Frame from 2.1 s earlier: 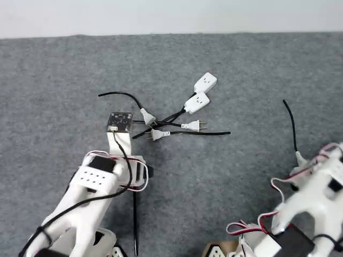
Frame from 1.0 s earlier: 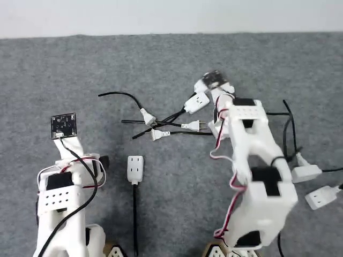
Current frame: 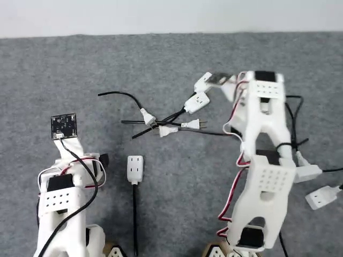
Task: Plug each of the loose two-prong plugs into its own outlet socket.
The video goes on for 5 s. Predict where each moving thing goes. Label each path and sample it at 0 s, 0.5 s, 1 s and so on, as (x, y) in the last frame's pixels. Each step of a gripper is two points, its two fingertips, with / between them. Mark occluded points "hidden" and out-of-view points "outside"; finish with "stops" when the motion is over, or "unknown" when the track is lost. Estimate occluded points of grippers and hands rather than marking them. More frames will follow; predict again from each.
white two-prong plug with black cord: (191, 132) (214, 135) (238, 139) (256, 140) (255, 136) (255, 134) (256, 135) (256, 135) (254, 133) stops
right gripper: (232, 135)/(235, 132) (243, 132)/(247, 131) (254, 128)/(258, 129) (263, 123)/(268, 125) (261, 113)/(266, 115) (256, 113)/(267, 116) (247, 127)/(261, 133) (242, 142)/(257, 149) (247, 155)/(259, 160) (242, 151)/(256, 155) (242, 149)/(256, 153)

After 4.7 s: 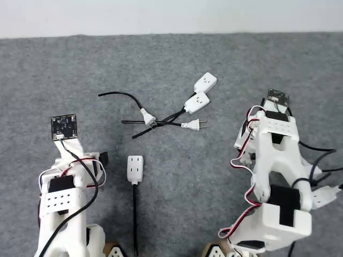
white two-prong plug with black cord: (254, 133) (254, 133) (254, 133) (256, 133) (252, 131) (194, 127) (159, 127) (157, 133) (156, 139) (147, 135) (137, 130)
left gripper: (85, 161)/(106, 157) (85, 161)/(106, 157) (85, 161)/(106, 157) (86, 161)/(107, 157) (88, 161)/(108, 157) (86, 160)/(104, 158) (86, 162)/(102, 162) (89, 167)/(105, 170) (92, 172)/(108, 177) (80, 162)/(95, 162) (68, 150)/(81, 145)
right gripper: (242, 149)/(256, 153) (242, 148)/(256, 153) (244, 145)/(254, 148) (246, 144)/(255, 148) (242, 149)/(251, 151) (191, 155)/(200, 153) (159, 156)/(167, 153) (156, 150)/(164, 151) (153, 145)/(160, 149) (142, 143)/(150, 146) (132, 142)/(140, 143)

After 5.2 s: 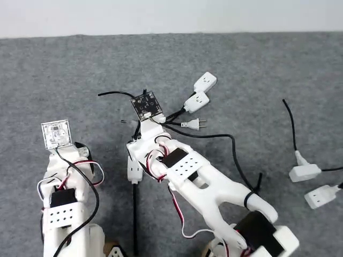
white two-prong plug with black cord: (137, 130) (136, 135) (135, 139) (134, 148) (134, 156) (153, 148) (210, 118) hidden hidden hidden hidden
white outlet socket with black cord: (135, 194) (138, 199) (139, 203) (140, 208) (137, 210) (139, 202) (189, 187) (250, 195) (311, 204) (323, 204) (323, 204)
white outlet socket with black cord: (323, 197) (323, 197) (323, 197) (323, 197) (323, 197) (323, 197) (323, 197) hidden hidden (332, 213) (332, 213)
left gripper: (68, 150)/(81, 145) (68, 150)/(81, 145) (68, 150)/(81, 145) (64, 150)/(77, 145) (49, 150)/(61, 143) (41, 152)/(52, 145) (45, 151)/(58, 144) (59, 152)/(76, 147) (73, 153)/(94, 149) (102, 143)/(124, 143) (145, 124)/(164, 131)
right gripper: (132, 142)/(140, 143) (130, 148)/(138, 148) (131, 154)/(139, 154) (130, 165)/(138, 165) (128, 174)/(136, 174) (140, 163)/(148, 166) (202, 139)/(209, 144) (262, 156)/(269, 161) (321, 172)/(329, 179) (282, 168)/(294, 174) (264, 166)/(277, 170)

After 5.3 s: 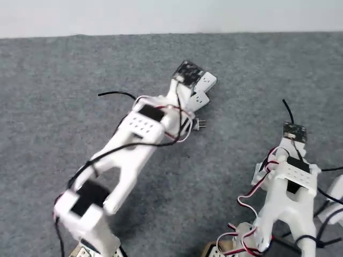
white outlet socket with black cord: (178, 114) (178, 114) (178, 114) (179, 113) (173, 116) (152, 134) (112, 175) (111, 182) (111, 186) stops
white two-prong plug with curved black cord: (132, 106) (132, 106) (132, 106) (132, 105) (137, 108) (137, 132) stops
white two-prong plug with black cord: (169, 124) (169, 124) (169, 124) (170, 123) (168, 137) (163, 170) stops
left gripper: (173, 111)/(189, 123) (178, 106)/(194, 119) (184, 100)/(198, 115) (191, 97)/(203, 109) (183, 98)/(197, 107) (159, 105)/(175, 110) (108, 149)/(125, 152) (106, 158)/(125, 160) (106, 162)/(128, 164) (108, 160)/(136, 162) (107, 161)/(132, 163)

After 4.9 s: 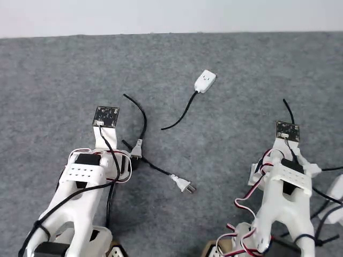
white outlet socket with black cord: (112, 185) (104, 187) (93, 192) (88, 193) (84, 193) (81, 193) (80, 193) (79, 192) (77, 193) (74, 194) (73, 194)
left gripper: (109, 161)/(137, 163) (97, 161)/(116, 160) (80, 166)/(98, 163) (74, 169)/(92, 165) (71, 171)/(89, 167) (70, 170)/(89, 166) (71, 164)/(93, 160) (73, 158)/(98, 155) (59, 170)/(81, 164) (59, 179)/(80, 173) (57, 179)/(79, 173)

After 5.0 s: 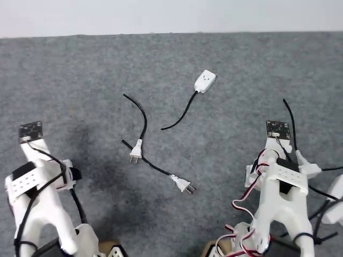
white outlet socket with black cord: (73, 194) (80, 191) (90, 185) (100, 179) (100, 179) (99, 178) (92, 179) (81, 182) (77, 184) (71, 186) (65, 189)
left gripper: (57, 179)/(79, 173) (68, 171)/(86, 168) (81, 163)/(102, 162) (94, 156)/(118, 157) (95, 153)/(119, 154) (94, 148)/(116, 149) (81, 150)/(102, 149) (61, 158)/(81, 152) (54, 162)/(75, 155) (45, 170)/(65, 161) (35, 178)/(55, 168)

